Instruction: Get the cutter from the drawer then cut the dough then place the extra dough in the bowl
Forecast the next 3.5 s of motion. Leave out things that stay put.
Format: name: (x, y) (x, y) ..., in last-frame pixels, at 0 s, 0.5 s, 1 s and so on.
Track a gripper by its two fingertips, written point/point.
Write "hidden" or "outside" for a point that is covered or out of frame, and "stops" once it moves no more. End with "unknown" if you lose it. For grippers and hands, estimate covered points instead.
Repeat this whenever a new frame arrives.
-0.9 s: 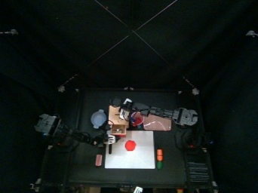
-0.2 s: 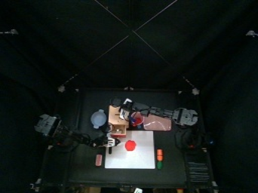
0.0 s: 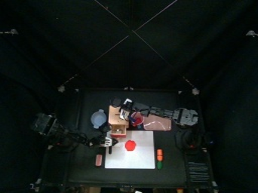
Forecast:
small metal cookie cutter: (119, 131) hidden hidden hidden hidden hidden hidden (129, 137)
left gripper: (118, 142)/(118, 141) (111, 144)/(111, 143) (108, 145)/(108, 144) stops
right gripper: (120, 116)/(119, 118) (118, 124)/(118, 127) (118, 129)/(118, 133) (118, 129)/(118, 134) (118, 130)/(118, 133) (121, 132)/(121, 133) (126, 133)/(126, 135) (130, 135)/(130, 137)

